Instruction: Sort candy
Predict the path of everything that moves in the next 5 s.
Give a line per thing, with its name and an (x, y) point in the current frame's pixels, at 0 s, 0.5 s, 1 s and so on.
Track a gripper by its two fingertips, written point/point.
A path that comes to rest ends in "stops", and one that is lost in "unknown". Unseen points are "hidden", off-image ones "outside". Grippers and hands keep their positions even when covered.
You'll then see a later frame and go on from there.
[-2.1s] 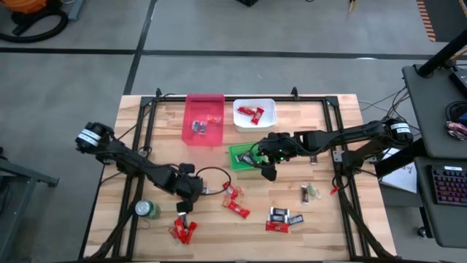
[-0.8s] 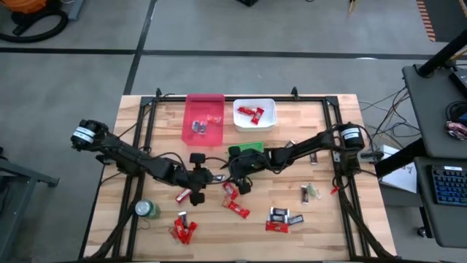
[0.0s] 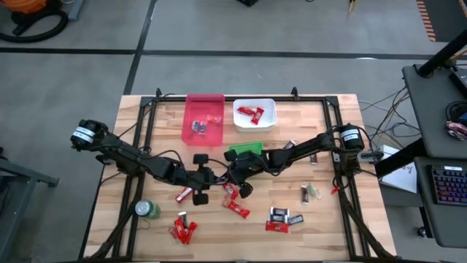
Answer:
dark mini chocolate bar: (220, 179) (229, 171) (239, 158) (241, 157) (243, 156) stops
robot's left gripper: (218, 178)/(218, 180) (215, 173)/(215, 179) (211, 167)/(212, 173) (210, 164)/(211, 169) (207, 164)/(208, 169) (206, 164)/(207, 169) (196, 174)/(198, 179) (187, 185)/(190, 189) (185, 186)/(189, 191) (194, 190)/(195, 192) (190, 191)/(191, 197)
robot's right gripper: (221, 180)/(221, 179) (229, 170)/(229, 169) (248, 152)/(248, 151) (244, 154)/(244, 151) (250, 155)/(250, 148) (257, 154)/(258, 146) (258, 153)/(258, 145) (257, 155)/(258, 147) stops

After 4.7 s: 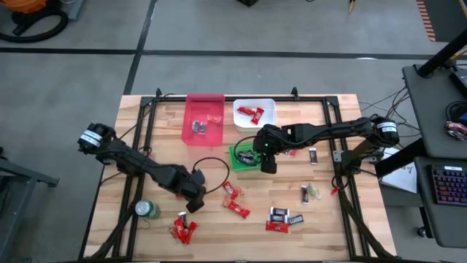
red KitKat bar: (184, 195) hidden hidden hidden (217, 178) (222, 176) (231, 172) (236, 169) (238, 157) (243, 137) (252, 125)
robot's left gripper: (194, 191)/(194, 192) (190, 188)/(192, 198) (188, 192)/(189, 199) (192, 191)/(192, 192) (219, 184)/(219, 185) (223, 172)/(223, 173) (234, 169)/(235, 170) (239, 168)/(239, 169) (235, 159)/(238, 166) (221, 142)/(227, 148) (221, 143)/(226, 149)
robot's right gripper: (258, 157)/(259, 149) (258, 157)/(259, 149) (258, 157)/(258, 149) (256, 161)/(256, 154) (237, 171)/(236, 163) (232, 177)/(230, 167) (232, 176)/(230, 167) (232, 175)/(231, 168) (231, 166)/(231, 164) (244, 125)/(245, 124) (262, 110)/(265, 107)

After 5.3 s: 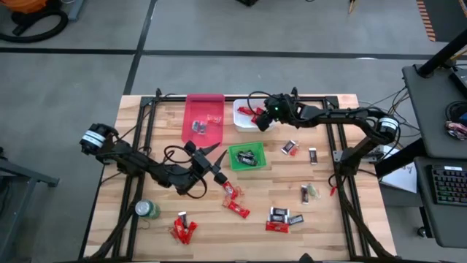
robot's left gripper: (221, 143)/(227, 149) (221, 161)/(222, 166) (206, 157)/(207, 161) (204, 157)/(205, 161) (204, 157)/(205, 161) (204, 163)/(205, 167) stops
robot's right gripper: (260, 111)/(266, 106) (252, 135)/(256, 130) (287, 154)/(292, 147) (292, 153)/(298, 148) (294, 151)/(295, 150) (295, 147)/(295, 147) (287, 144)/(287, 144) (306, 148)/(309, 146) (298, 158)/(305, 154) (298, 156)/(299, 156) (292, 150)/(292, 150)

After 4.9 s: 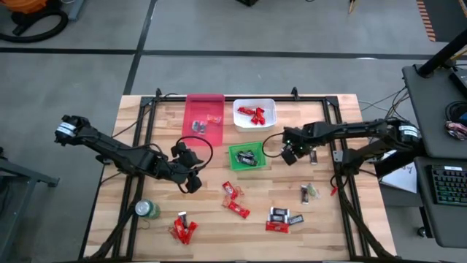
pink wrapped hard candy: hidden (236, 122) (229, 125) (218, 131) (209, 136) stops
red KitKat bar: (190, 233) (190, 233) (190, 233) (190, 233) (190, 233) (190, 233) hidden hidden (210, 214) (217, 183) (222, 159)
robot's left gripper: (204, 162)/(205, 166) (203, 161)/(205, 165) (197, 163)/(198, 166) (194, 175)/(196, 178) (190, 208)/(193, 211) (190, 220)/(197, 227) (188, 221)/(194, 228) (193, 222)/(194, 223) (210, 203)/(210, 203) (219, 171)/(219, 171) (223, 153)/(223, 153)
robot's right gripper: (296, 152)/(296, 152) (251, 133)/(251, 133) (217, 124)/(218, 124) (216, 130)/(219, 123) (233, 159)/(234, 150) (246, 185)/(245, 175) (252, 194)/(251, 185) (256, 194)/(256, 185) (251, 200)/(249, 190) (230, 188)/(229, 177) (224, 168)/(225, 158)

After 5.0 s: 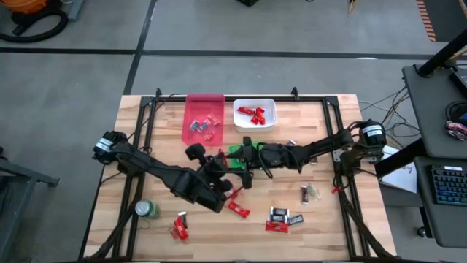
red KitKat bar: (222, 159) (225, 159) (228, 160) (239, 136) hidden (248, 119) stops
robot's left gripper: (223, 153)/(223, 153) (228, 157)/(228, 157) (225, 155)/(227, 160) (213, 155)/(214, 159) (208, 173)/(210, 177) (207, 183)/(208, 187) (199, 201)/(201, 204) (191, 212)/(194, 215) (181, 213)/(184, 216) (182, 215)/(184, 218) (188, 210)/(188, 210)
robot's right gripper: (224, 168)/(225, 158) (225, 165)/(225, 161) (228, 163)/(228, 162) (240, 138)/(241, 137) (252, 111)/(254, 108) (248, 119)/(250, 115) (248, 155)/(249, 151) (250, 165)/(250, 161) (249, 164)/(249, 160) (249, 166)/(249, 162) (249, 169)/(250, 165)

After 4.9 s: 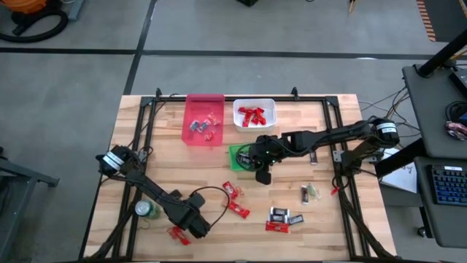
dark mini chocolate bar: hidden hidden hidden hidden hidden hidden hidden hidden (240, 204) (233, 188) (236, 176)
robot's left gripper: (187, 212)/(187, 212) (190, 206)/(190, 206) (181, 213)/(187, 217) (184, 209)/(194, 215) (186, 212)/(194, 217) (191, 213)/(192, 213) (212, 207)/(212, 207) (233, 200)/(233, 201) (246, 206)/(246, 207) (233, 181)/(233, 182) (239, 176)/(239, 176)
robot's right gripper: (249, 168)/(250, 164) (249, 169)/(250, 165) (249, 169)/(250, 165) (249, 169)/(250, 165) (249, 169)/(249, 165) (247, 169)/(247, 165) (246, 172)/(245, 168) (239, 185)/(237, 179) (242, 192)/(238, 181) (237, 184)/(235, 173) (237, 182)/(235, 171)

